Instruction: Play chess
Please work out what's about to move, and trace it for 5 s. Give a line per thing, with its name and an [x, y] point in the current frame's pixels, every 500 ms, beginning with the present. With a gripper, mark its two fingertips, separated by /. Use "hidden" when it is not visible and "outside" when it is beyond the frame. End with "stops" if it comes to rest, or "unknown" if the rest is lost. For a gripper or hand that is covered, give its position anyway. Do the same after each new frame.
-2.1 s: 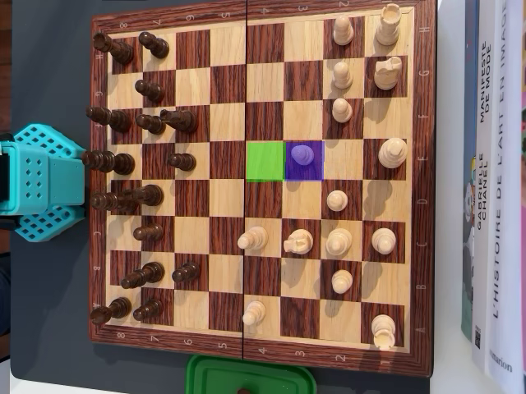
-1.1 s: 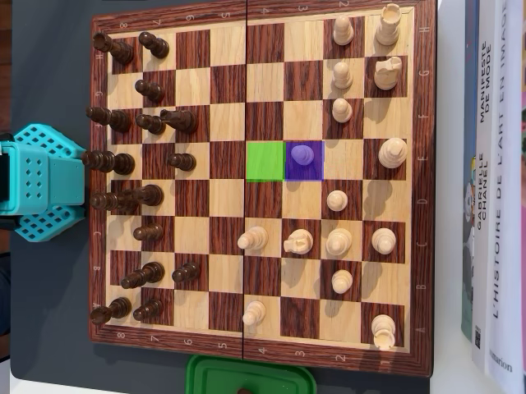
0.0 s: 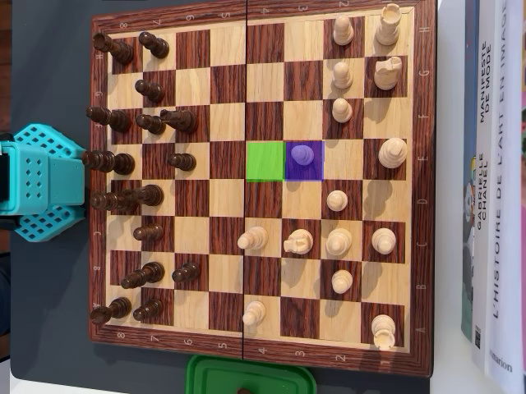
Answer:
gripper: outside outside outside outside [57, 78]/[53, 113] [160, 129]/[162, 149] [177, 121]/[181, 139] [239, 112]/[242, 131] [280, 117]/[282, 141] [288, 122]/[290, 153] [296, 124]/[298, 154]

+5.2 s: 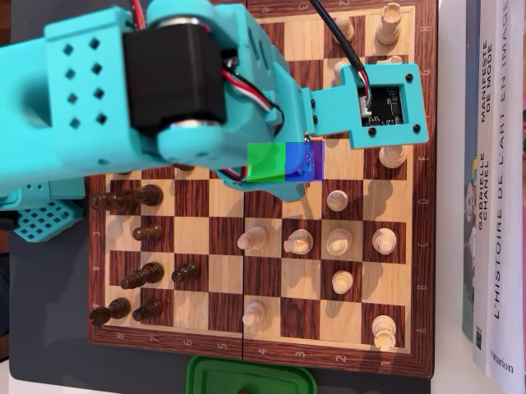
gripper: [297, 126]/[298, 157] [294, 132]/[296, 162] [307, 130]/[309, 160] [307, 130]/[309, 160] [303, 132]/[305, 151] [299, 139]/[300, 158] [299, 138]/[299, 143] [299, 138]/[299, 143] [298, 138]/[298, 142] [266, 137]/[267, 140] [242, 133]/[243, 136]

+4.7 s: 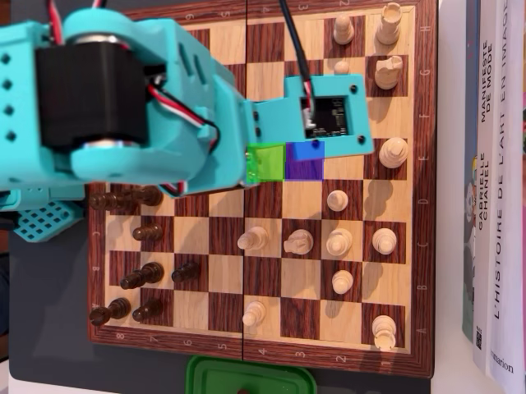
gripper: [248, 136]/[248, 139] [243, 130]/[243, 133] [248, 132]/[248, 135] [249, 136]/[250, 139] [256, 136]/[256, 139] [250, 138]/[251, 141] [250, 139]/[251, 147] [250, 139]/[251, 147] [251, 138]/[252, 160] [245, 130]/[247, 152] [223, 123]/[225, 148]

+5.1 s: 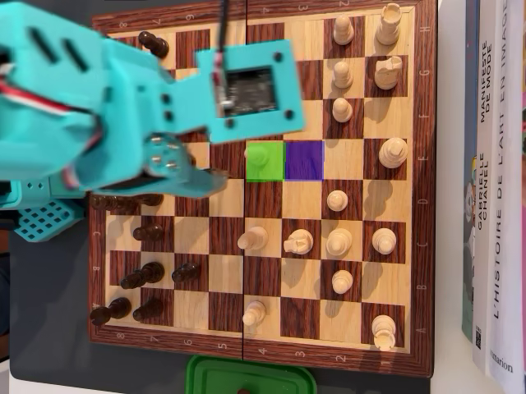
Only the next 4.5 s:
gripper: [214, 122]/[216, 148] [222, 149]/[221, 178] [219, 154]/[217, 195] [2, 123]/outside outside outside outside stops

